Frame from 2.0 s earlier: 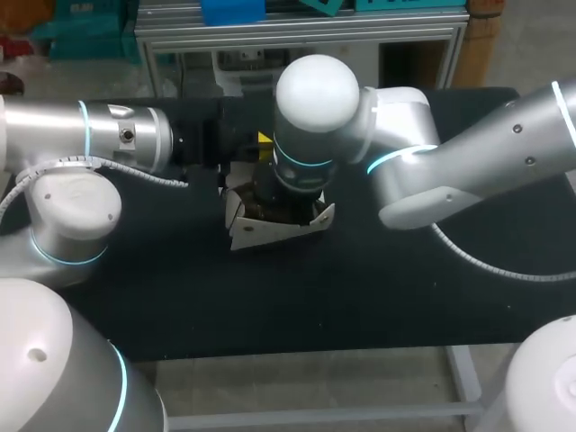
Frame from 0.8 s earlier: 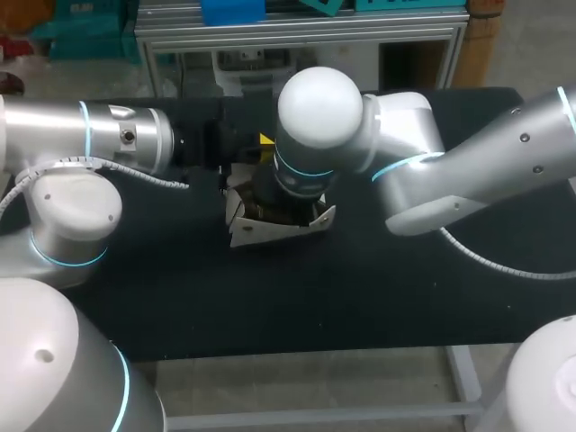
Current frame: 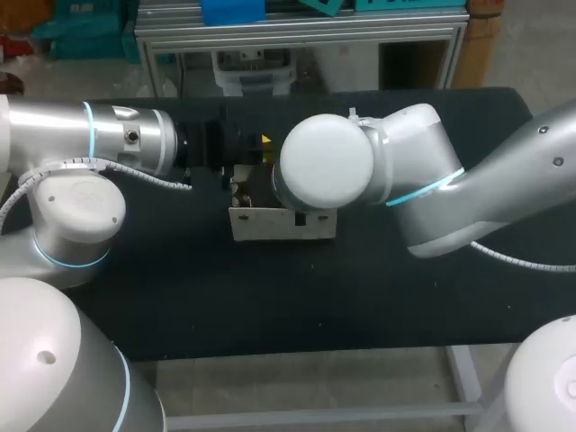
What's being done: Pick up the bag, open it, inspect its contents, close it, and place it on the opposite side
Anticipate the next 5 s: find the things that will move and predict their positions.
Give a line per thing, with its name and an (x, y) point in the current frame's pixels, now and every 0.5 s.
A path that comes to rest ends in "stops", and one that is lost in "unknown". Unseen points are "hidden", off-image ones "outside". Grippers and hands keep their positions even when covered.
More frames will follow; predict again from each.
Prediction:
small white handbag: (283, 194) (285, 195) (284, 200) (285, 195) (284, 202) (283, 208) (283, 214) (283, 214) (284, 214) (284, 222) (284, 221)
robot's left gripper: (269, 149) (274, 145) (271, 148) (278, 148) (280, 163) (276, 171) (274, 174) (275, 177) (277, 177) (276, 193) (274, 188)
robot's right gripper: (293, 184) (301, 186) (310, 203) (317, 217) (316, 236) (307, 236) (313, 236) stops

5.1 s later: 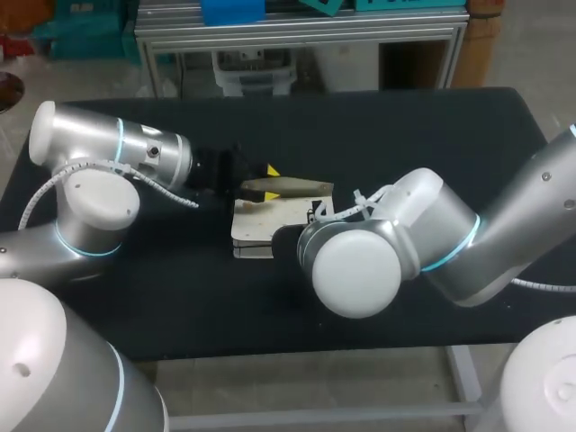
robot's left gripper: (273, 184) (272, 185) (269, 209) (269, 214) (270, 211) (271, 215) (273, 217) (268, 210) (253, 202) (245, 190) (234, 188)
robot's right gripper: (314, 233) (314, 233) (313, 233) (314, 234) (314, 234) (314, 233) (314, 234) (313, 233) (312, 232) (311, 224) (318, 203)

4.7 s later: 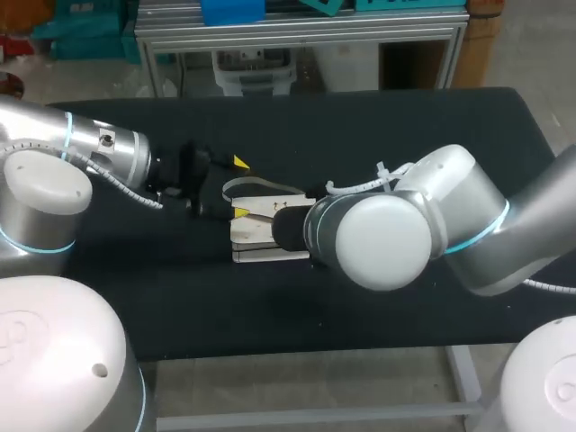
robot's left gripper: (241, 188) (229, 186) (224, 182) (228, 180) (231, 181) (226, 179) (227, 195) (229, 202) (232, 205) (233, 207) (237, 211)
robot's right gripper: (312, 219) (323, 193) (326, 180) (327, 175) (346, 159) (353, 161) (346, 191) (343, 196) (334, 201) (323, 204) (321, 208)

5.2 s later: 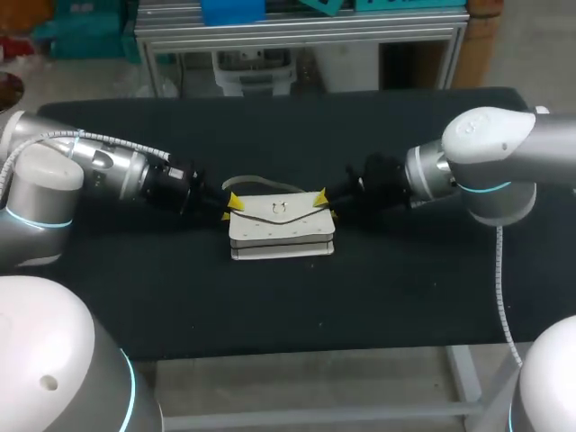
small white handbag: (281, 224) (284, 225) (284, 225) (287, 225) (290, 224) (292, 223) (266, 205) (241, 190) (215, 179) (190, 167) (166, 157)
robot's left gripper: (236, 209) (240, 207) (241, 209) (242, 208) (238, 221) (241, 226) (220, 202) (200, 177) (193, 171) (149, 149) (111, 128)
robot's right gripper: (322, 208) (323, 206) (326, 208) (330, 206) (354, 201) (376, 198) (403, 193) (416, 188) (436, 179) (467, 152) (478, 136)

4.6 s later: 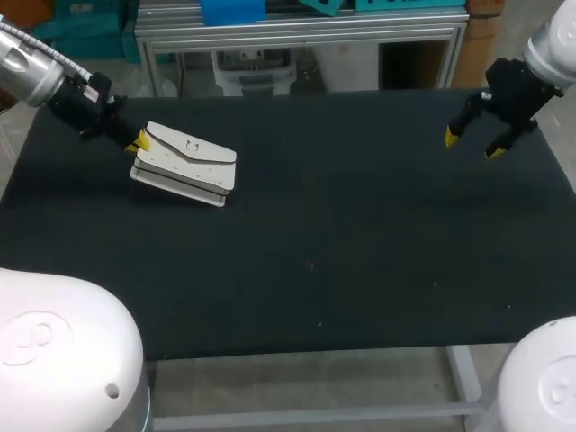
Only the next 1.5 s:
small white handbag: (185, 165) (161, 155) (137, 146) (117, 139)
robot's left gripper: (141, 144) (106, 125) (80, 121) (70, 120)
robot's right gripper: (472, 147) (477, 136) (475, 130) (481, 124)

